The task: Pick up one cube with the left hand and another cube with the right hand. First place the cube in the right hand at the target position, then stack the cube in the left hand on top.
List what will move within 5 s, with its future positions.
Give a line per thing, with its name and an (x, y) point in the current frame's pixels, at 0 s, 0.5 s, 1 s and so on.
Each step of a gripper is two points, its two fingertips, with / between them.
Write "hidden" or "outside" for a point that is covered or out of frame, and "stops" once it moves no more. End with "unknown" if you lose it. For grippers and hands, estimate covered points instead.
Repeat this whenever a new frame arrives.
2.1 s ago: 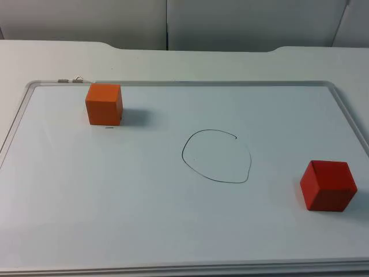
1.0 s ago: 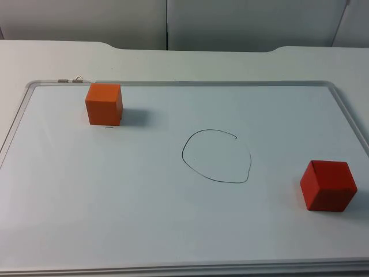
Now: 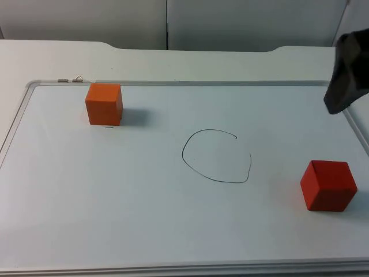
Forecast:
robot's left gripper: outside outside outside outside outside outside outside outside outside outside (59, 70)/(113, 77)
robot's right gripper: (336, 110)/outside (299, 160)/(358, 160) (291, 181)/(345, 180) (307, 178)/(339, 178) outside outside stops

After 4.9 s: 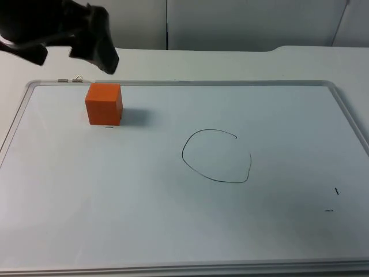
red cube: hidden hidden hidden hidden hidden hidden hidden hidden (364, 24) (298, 93) (253, 130)
orange cube: (104, 104) (104, 104) (100, 104) (93, 105) (70, 1) hidden hidden hidden hidden hidden hidden
robot's left gripper: (53, 64)/(108, 71) (80, 80)/(128, 86) (77, 98)/(123, 106) (84, 104)/(109, 109) outside outside outside outside outside outside outside
robot's right gripper: outside outside outside outside outside outside outside outside outside (267, 95)/(296, 86) (225, 121)/(251, 113)

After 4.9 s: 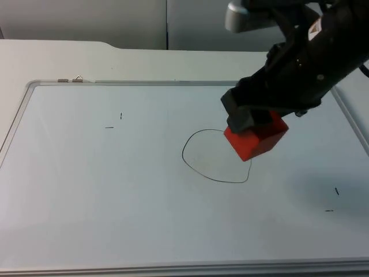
red cube: (256, 130) (239, 132) (227, 148) (225, 147) stops
orange cube: hidden hidden hidden hidden hidden hidden hidden hidden (144, 54) (174, 70) (208, 90)
robot's left gripper: outside outside outside outside outside outside outside outside (82, 33)/(115, 54) (183, 72)/(208, 88) (204, 87)/(227, 101)
robot's right gripper: (230, 123)/(257, 115) (217, 129)/(243, 120) (206, 145)/(231, 135) (203, 145)/(228, 136) (194, 147)/(234, 131) outside outside stops

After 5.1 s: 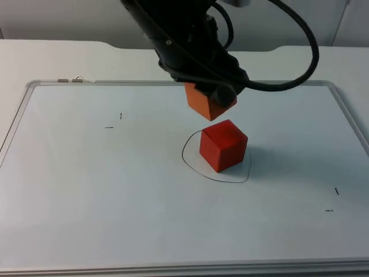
orange cube: (210, 93) (223, 118) (223, 119) stops
robot's left gripper: (210, 90)/(232, 104) (218, 115)/(238, 132) (218, 117)/(238, 134) (220, 118)/(241, 134) (217, 68)/(262, 97) outside outside stops

